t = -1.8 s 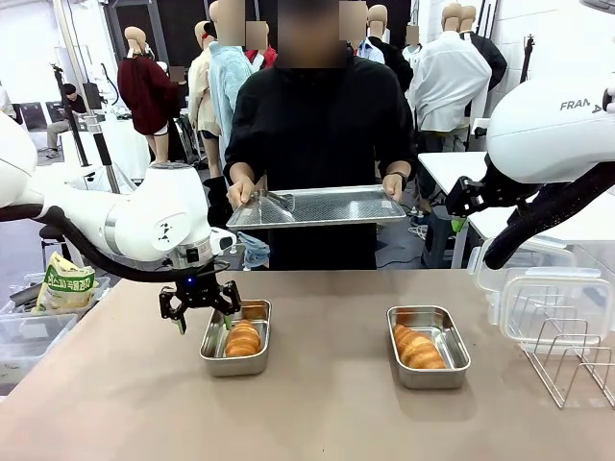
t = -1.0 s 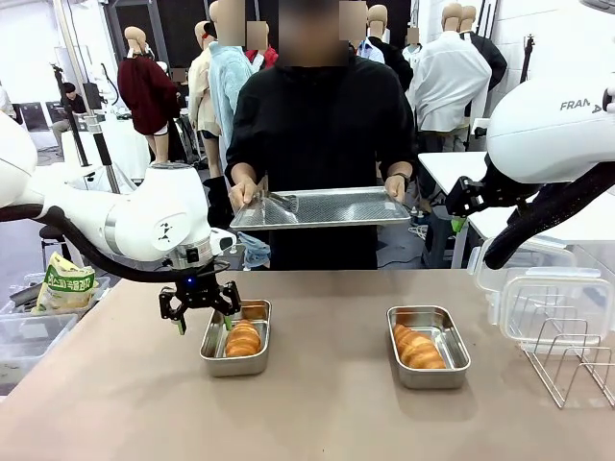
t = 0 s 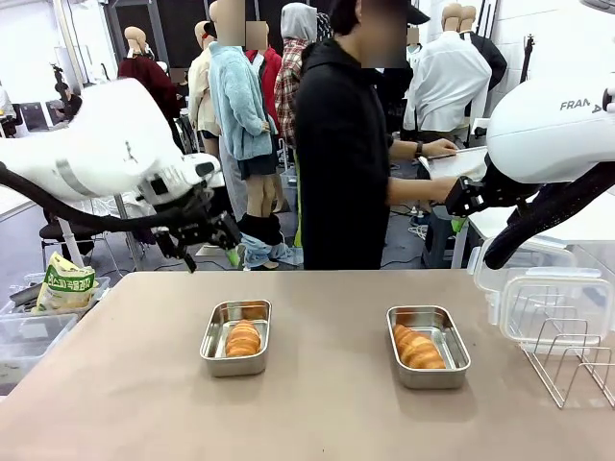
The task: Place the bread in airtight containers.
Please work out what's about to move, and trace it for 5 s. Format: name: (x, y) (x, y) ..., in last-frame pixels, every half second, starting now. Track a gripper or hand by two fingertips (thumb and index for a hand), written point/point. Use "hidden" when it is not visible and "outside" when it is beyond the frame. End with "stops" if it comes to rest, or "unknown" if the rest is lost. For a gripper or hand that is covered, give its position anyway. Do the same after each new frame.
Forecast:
metal tray: (467, 166) (485, 179) (503, 193) (510, 198) stops
hand on the left: (460, 182)/(463, 192) (459, 188)/(462, 198) (459, 194)/(462, 203) (424, 211)/(425, 220) (366, 236)/(364, 245) (308, 262)/(303, 270) (282, 272)/(276, 280) (277, 272)/(272, 280) stops
hand on the right: (455, 153)/(459, 149) (463, 159)/(469, 155) (471, 166)/(478, 161) (458, 188)/(465, 185) (431, 220)/(438, 220) (405, 253)/(411, 256) (389, 266)/(395, 270) (382, 265)/(387, 271) stops
robot's left gripper: (236, 263)/(197, 269) (232, 247)/(196, 254) stops
robot's right gripper: (508, 230)/(456, 228) (508, 230)/(456, 228) (508, 230)/(456, 228) (508, 230)/(456, 228) (508, 230)/(456, 228) (508, 230)/(456, 228) (511, 226)/(460, 230) (549, 209)/(517, 224) (567, 232)/(574, 252) (563, 238)/(572, 266) (536, 247)/(561, 273)

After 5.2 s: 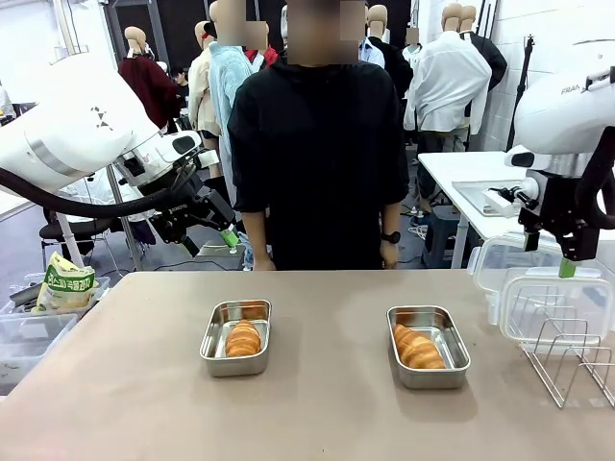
clear plastic lid: (556, 308) (556, 308) (556, 308) (556, 308) (558, 309) (559, 309) (544, 285) (509, 234) (474, 182) (434, 153) (410, 146)
robot's right gripper: (532, 254)/(564, 278) (540, 255)/(570, 279) (543, 269)/(570, 294) (535, 284)/(562, 308) (543, 292)/(557, 305) (553, 300)/(556, 303) (557, 288)/(559, 290) (558, 239)/(560, 241) (485, 174)/(487, 177) (421, 127)/(422, 131) (410, 136)/(411, 140)

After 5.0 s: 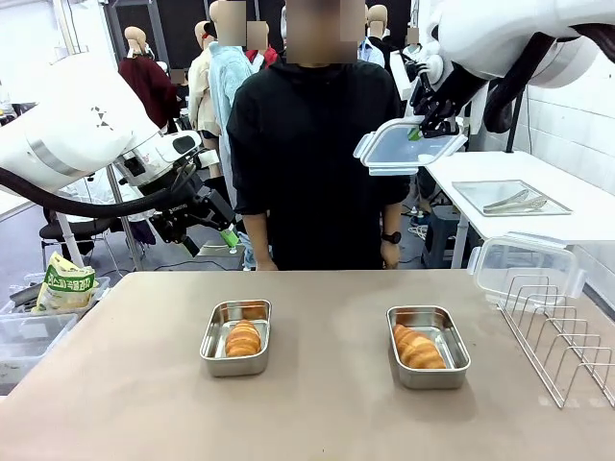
hand on the left: (277, 272)/(271, 280) (295, 260)/(292, 270) (337, 167)/(335, 182) (363, 129)/(368, 141) (370, 132)/(381, 141) (371, 132)/(381, 140) (372, 132)/(381, 141) (372, 133)/(382, 142) (372, 134)/(382, 142) (369, 134)/(379, 143) (366, 134)/(377, 143)
hand on the right: (383, 265)/(388, 271) (386, 252)/(391, 260) (434, 176)/(423, 191) (454, 139)/(436, 155) (452, 137)/(434, 151) (452, 137)/(434, 151) (452, 137)/(435, 150) (453, 136)/(435, 149) (453, 135)/(435, 149) (450, 135)/(432, 151) (446, 135)/(429, 152)
robot's right gripper: (410, 136)/(411, 140) (411, 130)/(412, 134) (411, 131)/(412, 134) (411, 131)/(412, 135) (412, 130)/(413, 134) (412, 130)/(413, 134) (412, 130)/(413, 134) (412, 128)/(414, 132) (413, 111)/(420, 135) (412, 108)/(425, 146) (412, 111)/(425, 148)

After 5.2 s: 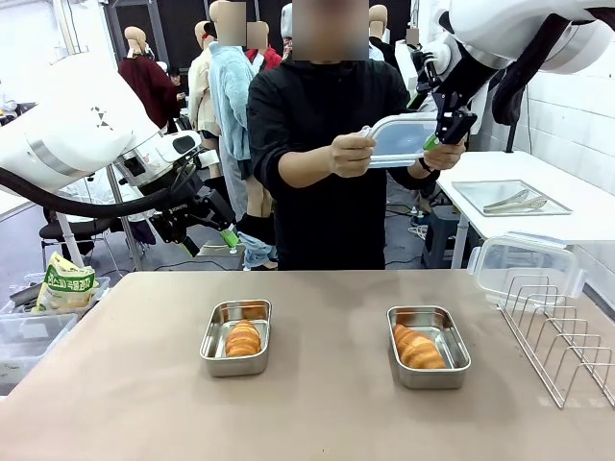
clear plastic lid: (406, 139) (415, 215) (424, 291) (428, 336) stops
hand on the left: (365, 134)/(376, 143) (381, 215)/(383, 229) (397, 296)/(391, 314) (408, 342)/(398, 364) (412, 339)/(405, 358) (425, 333)/(428, 357) (351, 249)/(351, 268) (310, 230)/(308, 245) (290, 254)/(286, 265) (275, 269)/(271, 278) (271, 270)/(266, 279)
hand on the right: (445, 135)/(428, 153) (447, 208)/(445, 222) (449, 280)/(463, 292) (444, 319)/(467, 330) (429, 307)/(450, 321) (413, 296)/(423, 309) (406, 257)/(412, 267) (400, 247)/(405, 256) (395, 258)/(400, 265) (388, 264)/(393, 270) (380, 264)/(385, 270)
robot's right gripper: (412, 111)/(425, 148) (412, 111)/(425, 148) (412, 111)/(425, 148) (412, 111)/(425, 148) (411, 114)/(425, 151) (416, 123)/(433, 156) (504, 118)/(505, 149) (555, 161)/(542, 186) (576, 170)/(561, 192) (576, 170)/(561, 192) (575, 170)/(569, 194)

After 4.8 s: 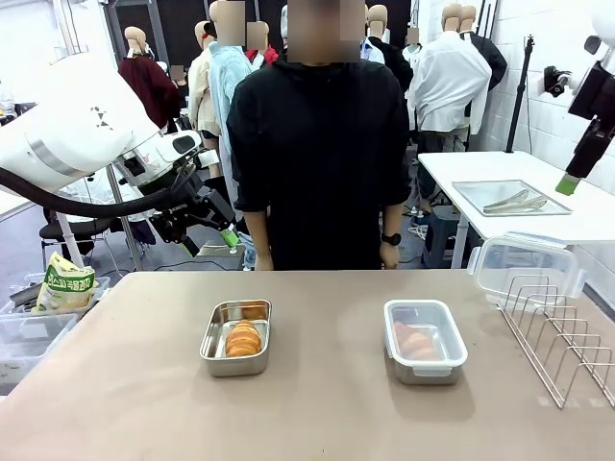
clear plastic lid: (526, 270) (526, 270) (526, 270) (526, 270) (526, 270) (526, 270) (526, 270) (526, 270) (528, 270) (532, 250) (536, 229)
robot's right gripper: (577, 169)/(563, 192) (545, 185)/(559, 205) (529, 195)/(547, 211) (529, 208)/(550, 223) (522, 236)/(544, 249) (516, 235)/(535, 249) (514, 247)/(530, 261) (516, 254)/(525, 262) (520, 260)/(522, 262) (524, 254)/(526, 255) (534, 235)/(535, 237)

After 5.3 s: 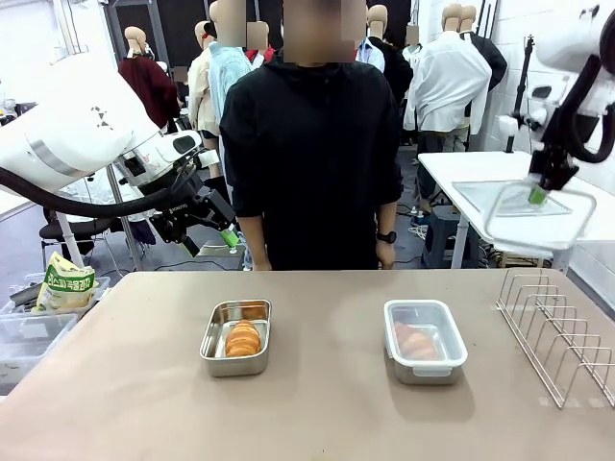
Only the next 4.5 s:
clear plastic lid: (538, 217) (465, 162) (429, 137) (416, 133) stops
hand on the left: (270, 271)/(265, 279) (273, 271)/(269, 279) (277, 271)/(271, 279) (280, 271)/(274, 279) (309, 227)/(308, 236) (346, 173)/(351, 182) (386, 114)/(396, 124) stops
hand on the right: (378, 263)/(383, 270) (378, 262)/(383, 269) (378, 262)/(383, 269) (379, 261)/(383, 269) (399, 211)/(404, 222) (423, 162)/(424, 177) (446, 137)/(432, 151) stops
robot's right gripper: (533, 205)/(535, 207) (466, 146)/(468, 149) (419, 120)/(421, 123) stops

